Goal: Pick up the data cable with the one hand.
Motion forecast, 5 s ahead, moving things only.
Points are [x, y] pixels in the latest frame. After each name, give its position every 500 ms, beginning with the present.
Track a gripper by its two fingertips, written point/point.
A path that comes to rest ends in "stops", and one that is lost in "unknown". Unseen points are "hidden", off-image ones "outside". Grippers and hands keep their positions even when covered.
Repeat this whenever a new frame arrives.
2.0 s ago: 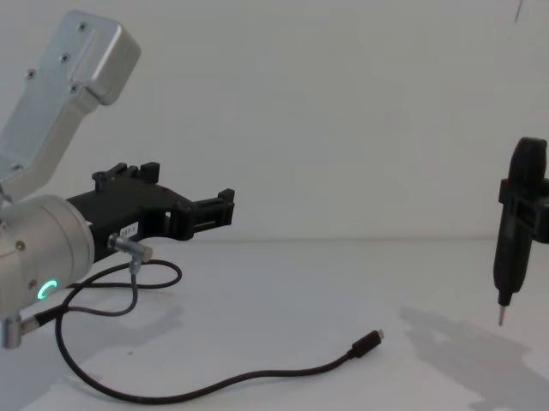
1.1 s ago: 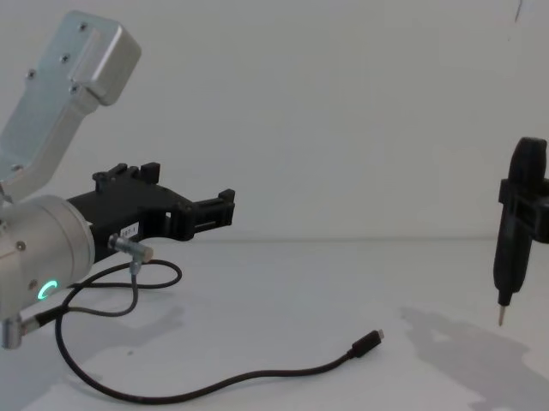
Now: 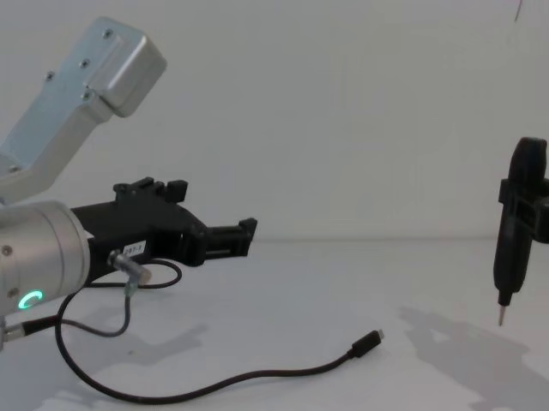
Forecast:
black data cable: [190, 341] [190, 341] [190, 341] [190, 341] [190, 341] [190, 341] [189, 340] [184, 337] [175, 332] [182, 325] [203, 304]
black voltage tester pen: [518, 223] [518, 223] [518, 223] [518, 223] [518, 223] [518, 223] [518, 223] [518, 223] [519, 222] [521, 211] [523, 169]
left gripper: [250, 228]/[180, 189] [262, 292]/[205, 237] [269, 355]/[224, 293] [276, 376]/[238, 318] [273, 381]/[236, 328] [269, 389]/[232, 337] [265, 384]/[237, 345] [258, 375]/[244, 352] [248, 364]/[246, 355] [258, 351]/[256, 341] [285, 310]/[283, 299]
right gripper: [504, 193]/[522, 187] [504, 193]/[522, 187] [504, 193]/[522, 187] [504, 193]/[522, 187] [504, 193]/[522, 187] [504, 193]/[522, 187] [504, 193]/[522, 187] [504, 193]/[522, 187] [504, 192]/[523, 187] [508, 179]/[527, 176] [516, 134]/[535, 134]

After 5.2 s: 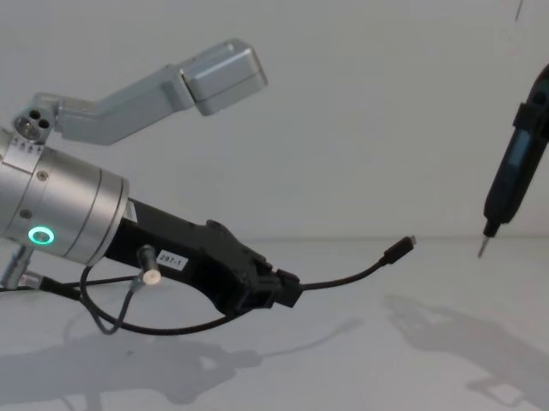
black data cable: [211, 296] [219, 286] [223, 281] stops
black voltage tester pen: [524, 152] [518, 112] [505, 98] [493, 95] [488, 93] [486, 94] [483, 94] [483, 93] [485, 94] [484, 96] [485, 99]
left gripper: [296, 294]/[294, 283] [307, 280]/[304, 268] [311, 274]/[309, 262] stops
right gripper: [520, 116]/[539, 117] [517, 74]/[535, 77] [503, 60]/[521, 64] [491, 57]/[508, 61] [485, 55]/[502, 58] [482, 57]/[500, 60] [479, 57]/[496, 60] [479, 55]/[496, 58] [481, 55]/[498, 59] [481, 58]/[498, 61] [481, 60]/[498, 64]

